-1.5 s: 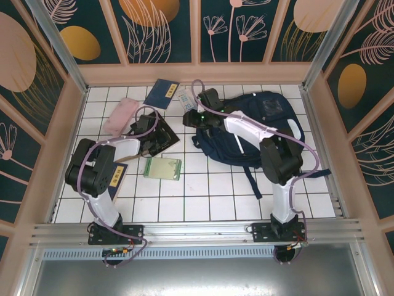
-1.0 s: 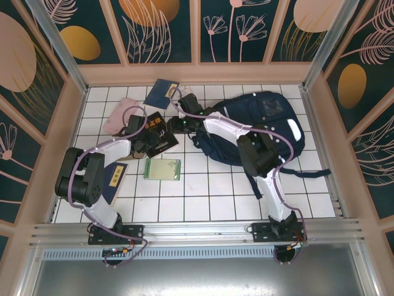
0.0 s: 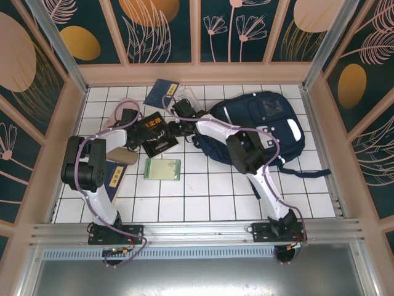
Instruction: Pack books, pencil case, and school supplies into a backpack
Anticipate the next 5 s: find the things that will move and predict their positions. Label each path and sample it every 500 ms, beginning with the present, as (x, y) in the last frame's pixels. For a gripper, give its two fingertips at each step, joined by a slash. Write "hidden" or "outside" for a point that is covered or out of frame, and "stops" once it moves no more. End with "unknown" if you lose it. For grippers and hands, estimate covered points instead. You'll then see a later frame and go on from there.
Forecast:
black book with yellow title: (156, 134) (157, 132) (158, 129) (158, 127) (158, 121) (159, 119) (173, 120) (201, 113) (230, 115) (249, 114) hidden
left gripper: (150, 131)/(148, 137) (152, 132)/(150, 137) (154, 132)/(153, 137) (155, 130)/(154, 135) (157, 126)/(155, 130) (158, 124)/(155, 129) (171, 123)/(168, 128) (198, 117)/(196, 122) (229, 118)/(227, 123) (249, 118)/(248, 124) (255, 125)/(254, 130)
right gripper: (168, 127)/(169, 133) (169, 126)/(171, 133) (170, 126)/(172, 132) (175, 123)/(177, 130) (196, 118)/(199, 125) (203, 124)/(208, 130) (208, 118)/(211, 122) (229, 96)/(231, 101) (243, 89)/(244, 93) (246, 87)/(248, 91) (246, 87)/(248, 91)

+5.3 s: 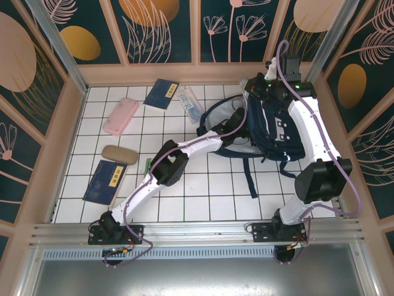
black book with yellow title: hidden (259, 125) (258, 115) (233, 114) (231, 111) (242, 110) (263, 120) (263, 126) (263, 126) (264, 127) hidden
left gripper: (257, 127)/(256, 133) (252, 125)/(251, 130) (253, 116)/(252, 122) (228, 119)/(227, 124) (227, 116)/(226, 121) (238, 113)/(237, 119) (259, 124)/(257, 129) (256, 121)/(254, 128) (253, 121)/(251, 129) (253, 128)/(251, 135) (256, 134)/(254, 140)

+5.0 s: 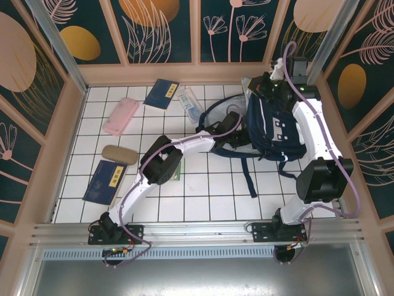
navy book with yellow label: (105, 183) (105, 183) (105, 183) (105, 183) (105, 183) (107, 181) (124, 175) (128, 172) (132, 170) (135, 168) (140, 166)
green notebook: (163, 169) (163, 169) (163, 169) (163, 169) (163, 169) (163, 169) (163, 169) (165, 168) (167, 167) (169, 166) (174, 164)
brown glasses case: (120, 154) (120, 154) (120, 154) (120, 154) (120, 154) (121, 154) (125, 144) (125, 143) stops
left gripper: (256, 134)/(254, 140) (248, 128)/(246, 135) (227, 116)/(226, 124) (177, 120)/(174, 127) (135, 151)/(130, 157) (119, 176)/(114, 180) (138, 162)/(134, 167) (140, 162)/(135, 168) (141, 163)/(137, 169) (143, 164)/(139, 170) (139, 161)/(135, 167)
right gripper: (249, 85)/(251, 89) (246, 87)/(248, 92) (237, 96)/(239, 101) (218, 108)/(221, 115) (203, 111)/(205, 118) (195, 105)/(196, 112) (187, 112)/(188, 118) (179, 115)/(180, 122) (172, 118)/(173, 125) (164, 121)/(166, 128) (159, 134)/(160, 140)

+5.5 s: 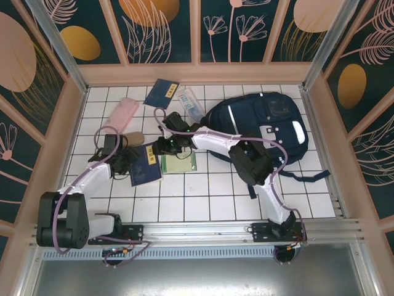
navy book with yellow label: (145, 164) (145, 164) (145, 164) (149, 160) (152, 156) (150, 157) (147, 151) (149, 140) (152, 134) (159, 130) (179, 125)
green notebook: (179, 162) (179, 162) (177, 160) (179, 156) (182, 151) stops
left gripper: (135, 158)/(132, 165) (139, 162)/(135, 168) (136, 163)/(132, 170) (140, 161)/(136, 168) (144, 158)/(140, 166) (145, 160)/(142, 166) (144, 153)/(141, 158) (146, 142)/(143, 147) (148, 136)/(145, 141) (154, 132)/(152, 137) (174, 126)/(172, 131)
right gripper: (153, 146)/(155, 152) (152, 148)/(154, 154) (150, 149)/(151, 155) (153, 146)/(155, 153) (156, 144)/(158, 150) (155, 145)/(157, 151) (159, 136)/(161, 143) (191, 123)/(195, 130) (217, 132)/(224, 136) (220, 132)/(225, 135) (224, 114)/(228, 117)

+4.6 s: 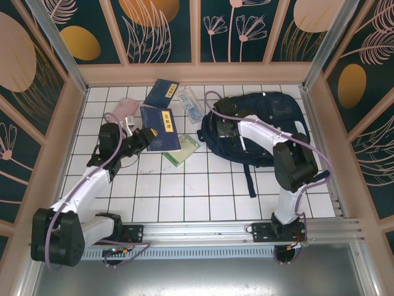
navy book with yellow label: (161, 129) (183, 124) (224, 117) hidden hidden hidden hidden hidden hidden hidden hidden
navy backpack: (255, 129) (247, 124) (245, 120) (244, 120) (244, 120) (244, 122) (244, 126) (244, 129) stops
green notebook: (181, 150) (181, 150) (181, 150) (181, 150) (181, 150) (181, 150) (180, 150) (177, 151) (167, 153) (159, 159) (156, 161)
left gripper: (156, 131)/(154, 136) (179, 125)/(177, 130) (217, 117)/(216, 121) (243, 123)/(242, 129) (250, 129)/(248, 135) (238, 126)/(237, 134) (209, 121)/(208, 129) (189, 147)/(185, 153) (174, 152)/(170, 157) (166, 134)/(162, 140) (162, 105)/(158, 111)
right gripper: (221, 133)/(225, 135) (225, 109)/(229, 112) (248, 96)/(251, 100) (249, 95)/(251, 99) (249, 96)/(252, 100) (247, 100)/(249, 105) (237, 112)/(239, 116) (232, 116)/(234, 121) (226, 118)/(229, 125) (214, 121)/(217, 128) (201, 126)/(204, 133)

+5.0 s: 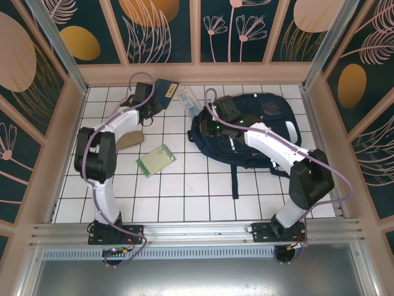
teal-blue book with yellow label: (161, 94) (161, 95) (162, 111) (164, 127) (165, 127) (168, 126) (170, 126) (167, 123) (166, 115) (167, 111) (176, 113)
left gripper: (162, 105)/(158, 111) (161, 101)/(158, 107) (165, 115)/(161, 121) (164, 126)/(161, 132) (159, 119)/(156, 126) (160, 120)/(158, 128) (163, 124)/(160, 131) (168, 131)/(164, 137) (167, 124)/(164, 130) (169, 121)/(166, 127) (178, 123)/(175, 129)
right gripper: (201, 126)/(204, 133) (193, 125)/(195, 132) (183, 124)/(185, 131) (175, 126)/(177, 132) (173, 128)/(176, 133) (175, 126)/(178, 131) (176, 125)/(179, 130) (178, 125)/(180, 130) (194, 123)/(199, 128) (205, 125)/(212, 129) (211, 128)/(215, 131)

